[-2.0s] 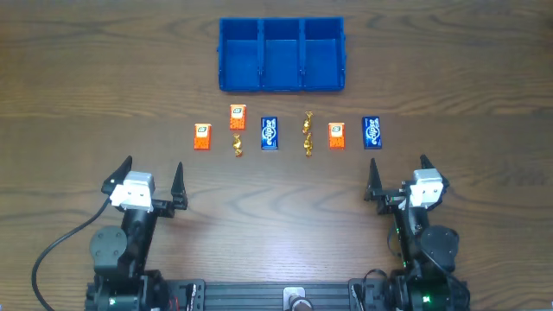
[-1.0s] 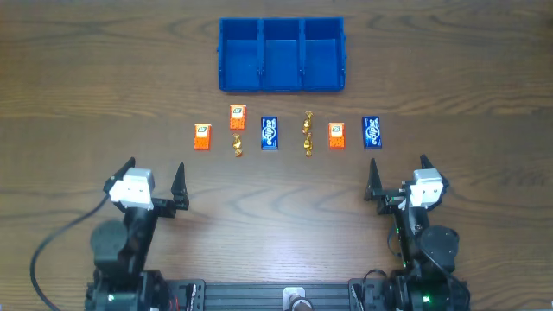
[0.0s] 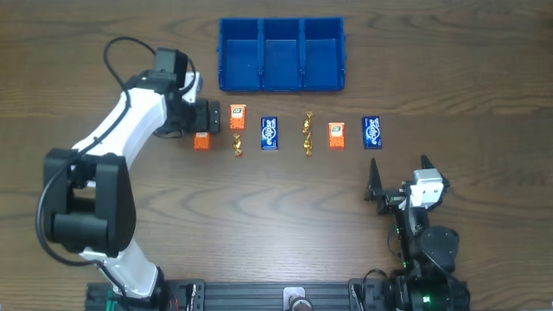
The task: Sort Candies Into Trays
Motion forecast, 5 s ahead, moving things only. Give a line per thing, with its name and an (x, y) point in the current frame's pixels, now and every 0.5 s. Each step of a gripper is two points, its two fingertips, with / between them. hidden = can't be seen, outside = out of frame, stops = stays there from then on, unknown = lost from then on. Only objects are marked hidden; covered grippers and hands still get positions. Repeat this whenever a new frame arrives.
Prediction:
orange Tic Tac box: (202, 136) (202, 136) (202, 136) (202, 136) (203, 129) (208, 96) (229, 68) (240, 51) (240, 59) (242, 72) hidden
robot's left gripper: (189, 116)/(225, 116) (190, 128)/(226, 130) (188, 127)/(224, 129) (198, 128)/(223, 130) (204, 128)/(216, 128) (211, 60)/(225, 60) (240, 38)/(253, 37) (242, 40)/(255, 40) (226, 39)/(265, 39) (218, 25)/(265, 22) (224, 103)/(261, 102)

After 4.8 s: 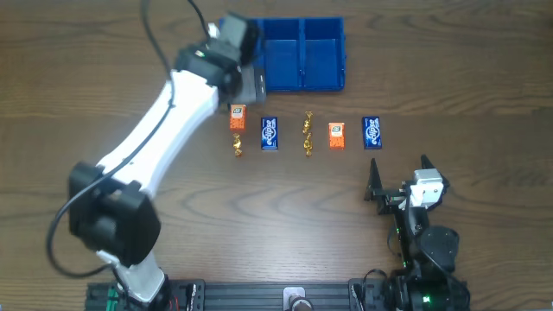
orange Tic Tac box: (238, 117) (238, 117) (238, 117) (238, 119) (238, 120) hidden hidden hidden (241, 66) stops
robot's left gripper: (221, 81)/(263, 79) (227, 110)/(261, 109) (231, 112)/(262, 111) (236, 112)/(254, 112) (241, 110)/(252, 110) (246, 13)/(261, 13) (236, 34)/(249, 34) (238, 35)/(251, 35) (228, 33)/(267, 33) (330, 86)/(372, 88) (331, 121)/(366, 120)

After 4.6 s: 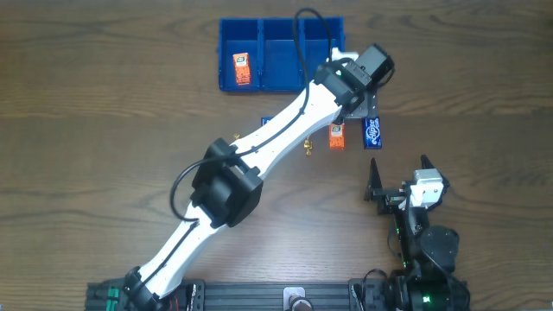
orange Tic Tac box: (336, 136) (336, 136) (336, 136) (336, 136) (337, 136) hidden hidden hidden (241, 52) (239, 51) (243, 59)
robot's left gripper: (332, 101)/(371, 102) (332, 125)/(366, 124) (333, 132)/(361, 131) (334, 135)/(358, 135) (341, 138)/(353, 137) (332, 120)/(345, 120) (237, 26)/(252, 23) (243, 42)/(256, 41) (241, 42)/(254, 41) (240, 40)/(255, 40) (228, 35)/(266, 35)

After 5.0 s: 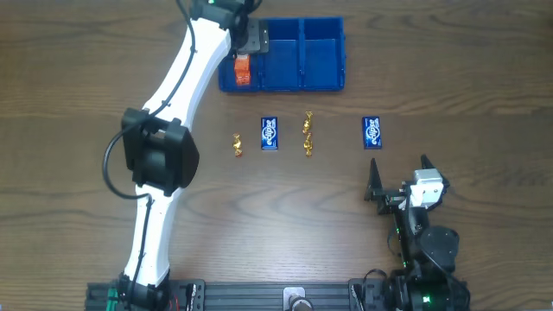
robot's left gripper: (228, 35)/(266, 35) outside (88, 37)/(147, 37) (87, 124)/(141, 125) (121, 147)/(171, 153) (134, 153)/(181, 160) stops
robot's right gripper: (374, 160)/(421, 155) (374, 160)/(421, 155) (374, 160)/(421, 155) (374, 160)/(421, 155) (374, 160)/(421, 155) (374, 160)/(421, 155) (374, 160)/(421, 155) (375, 157)/(422, 152) (369, 103)/(414, 101) (354, 124)/(393, 123) (357, 130)/(394, 129)

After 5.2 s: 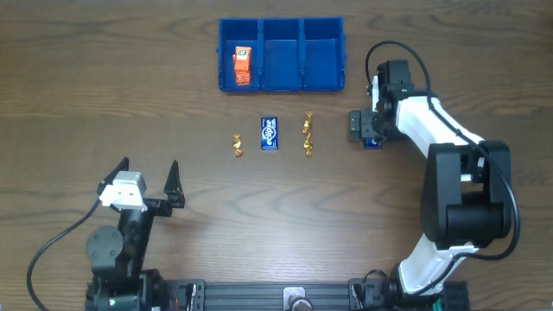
blue Eclipse gum pack: (372, 132) (373, 132) (372, 134) (333, 69) (292, 52) (285, 59) (278, 62) (278, 67) hidden (278, 67) (278, 67)
robot's right gripper: (356, 130)/(394, 129) (367, 128)/(382, 128) (364, 129)/(378, 129) (311, 39)/(328, 37) (280, 26)/(296, 25) (277, 43)/(292, 42) (271, 44)/(286, 43) (260, 45)/(299, 41) (258, 89)/(298, 85) (256, 129)/(294, 126) (260, 134)/(284, 133)

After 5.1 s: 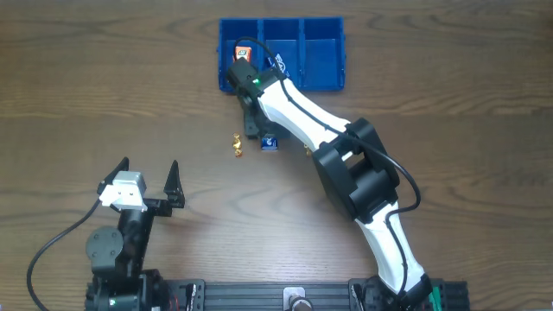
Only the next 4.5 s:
blue Eclipse gum pack: (270, 133) (267, 133) (263, 98) hidden (282, 58) hidden hidden (291, 67) stops
robot's right gripper: (261, 134)/(278, 133) (262, 133)/(274, 132) (261, 14)/(277, 14) (279, 33)/(293, 33) (278, 46)/(292, 45) (274, 49)/(293, 49) (265, 51)/(303, 49) (238, 96)/(277, 88) (221, 149)/(258, 138) (219, 146)/(256, 139)

